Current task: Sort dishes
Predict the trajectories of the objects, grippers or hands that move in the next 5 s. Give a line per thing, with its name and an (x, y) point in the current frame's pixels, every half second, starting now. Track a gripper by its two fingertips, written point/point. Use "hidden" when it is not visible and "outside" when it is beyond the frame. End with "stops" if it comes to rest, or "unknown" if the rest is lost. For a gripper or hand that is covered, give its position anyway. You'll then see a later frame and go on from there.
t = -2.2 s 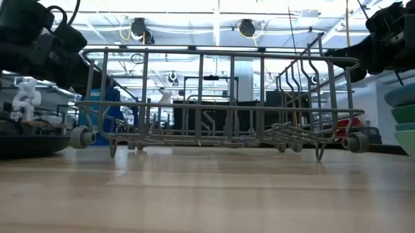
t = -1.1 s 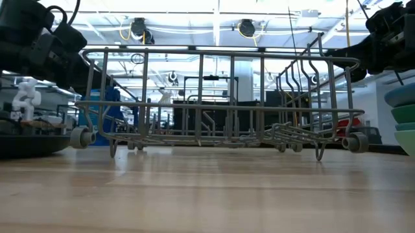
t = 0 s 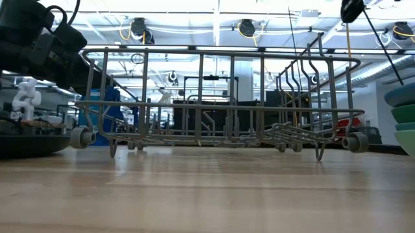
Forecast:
blue plate: (403, 96) (403, 96) (403, 96) (403, 94) (403, 93) (402, 91) (394, 82) (393, 90) (391, 97) (390, 104) (390, 104)
dark green plate: (406, 115) (406, 115) (406, 115) (406, 115) (406, 115) (404, 115) (397, 115) (395, 117) (393, 120) stops
teal plate: (408, 128) (408, 128) (408, 128) (408, 128) (408, 128) (406, 128) (398, 128) (395, 129) (393, 130) stops
light green plate: (408, 142) (408, 142) (408, 142) (408, 142) (408, 142) (406, 143) (398, 147) (395, 148) (393, 148) stops
robot's left gripper: (114, 83)/(113, 83) (114, 83)/(113, 83) (119, 72)/(119, 72) stops
robot's right gripper: outside (360, 21)/(351, 32) (414, 86)/(393, 101) outside/(413, 118) outside/(414, 110) outside outside outside (404, 101)/(386, 107) (396, 113)/(377, 117) (374, 125)/(364, 125)

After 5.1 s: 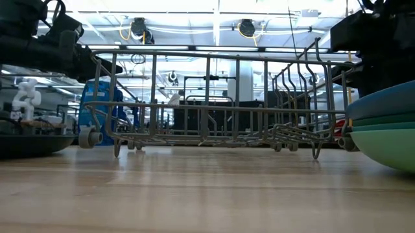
blue plate: (390, 104) (390, 104) (387, 86) (389, 95) (390, 104) (390, 105) (391, 107) (392, 107) (388, 91) (386, 77) (386, 73)
robot's left gripper: (121, 70)/(121, 69) (121, 70)/(121, 69) (122, 62)/(122, 61) (122, 58)/(122, 57) (121, 50)/(121, 49) stops
robot's right gripper: (373, 125)/(365, 125) (375, 124)/(375, 124) (377, 88)/(377, 88) (363, 56)/(363, 56) (369, 51)/(369, 51) (412, 95)/(380, 98) (414, 120)/(390, 121) (395, 121)/(395, 121) (376, 74)/(376, 74) (365, 44)/(365, 44) (366, 45)/(366, 45)

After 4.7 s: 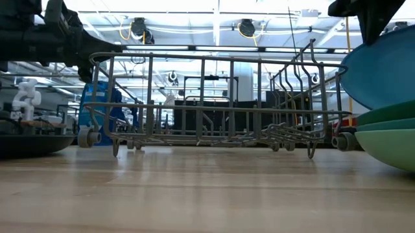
blue plate: (386, 72) (387, 77) (387, 87) (387, 97) (387, 107) (386, 114) (385, 119) (380, 83) (375, 47) (299, 22) (219, 0)
light green plate: (392, 148) (392, 148) (392, 148) (392, 148) (393, 148) (397, 147) (401, 146) stops
grey wire dish rack: (217, 106) (217, 106) (217, 106) (216, 106) (216, 106) (216, 106) (215, 105) (207, 105) (199, 105) (191, 105) (184, 105)
robot's left gripper: (121, 51)/(121, 50) (121, 45)/(121, 44) (123, 46)/(123, 45) (125, 53)/(125, 52) (125, 53)/(125, 52) (125, 53)/(125, 52) (125, 53)/(125, 52) (125, 53)/(125, 52) (125, 53)/(125, 52) (121, 25)/(121, 24) outside
robot's right gripper: (369, 45)/(369, 45) (363, 45)/(363, 45) (368, 42)/(368, 42) (374, 6)/(363, 31) outside outside outside outside outside outside outside

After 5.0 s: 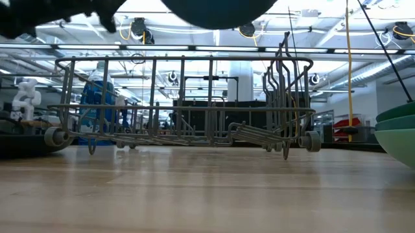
blue plate: (219, 0) (218, 0) (210, 0) (204, 0) (188, 8) (163, 18) (138, 27) (122, 38) (115, 48) (102, 48) (99, 53)
robot's left gripper: outside outside outside outside outside outside (118, 11)/(118, 11) outside outside outside (108, 2)/(108, 2)

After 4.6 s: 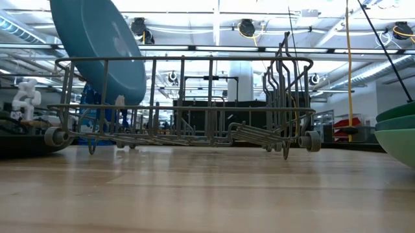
blue plate: (99, 47) (99, 54) (100, 61) (100, 67) (99, 70) (99, 72) stops
robot's left gripper: outside (109, 5)/(109, 5) (114, 16)/(115, 16) (109, 14)/(112, 12) (103, 10)/(110, 2) outside outside outside outside stops
robot's right gripper: outside outside outside outside outside outside (349, 0)/(330, 20) outside/(400, 98) outside/(395, 121) (407, 120)/(391, 123) outside/(396, 132)

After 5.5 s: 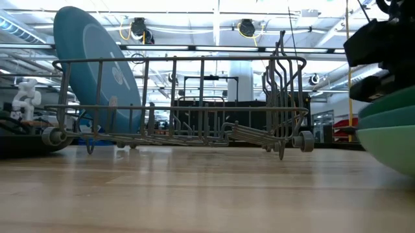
dark green plate: (394, 105) (390, 99) (383, 99) (380, 114) (380, 118) (380, 118) (378, 123) stops
teal plate: (394, 122) (390, 114) (383, 113) (380, 126) (381, 131) (381, 131) (378, 132) (375, 132) stops
light green plate: (394, 148) (390, 136) (382, 130) (380, 143) (381, 150) (381, 150) (378, 150) (375, 150) stops
robot's right gripper: outside (402, 112)/(401, 112) (375, 73)/(374, 73) (370, 76)/(369, 76) outside/(406, 66) outside outside outside (414, 65)/(409, 69) (413, 109)/(386, 123) outside/(405, 134)

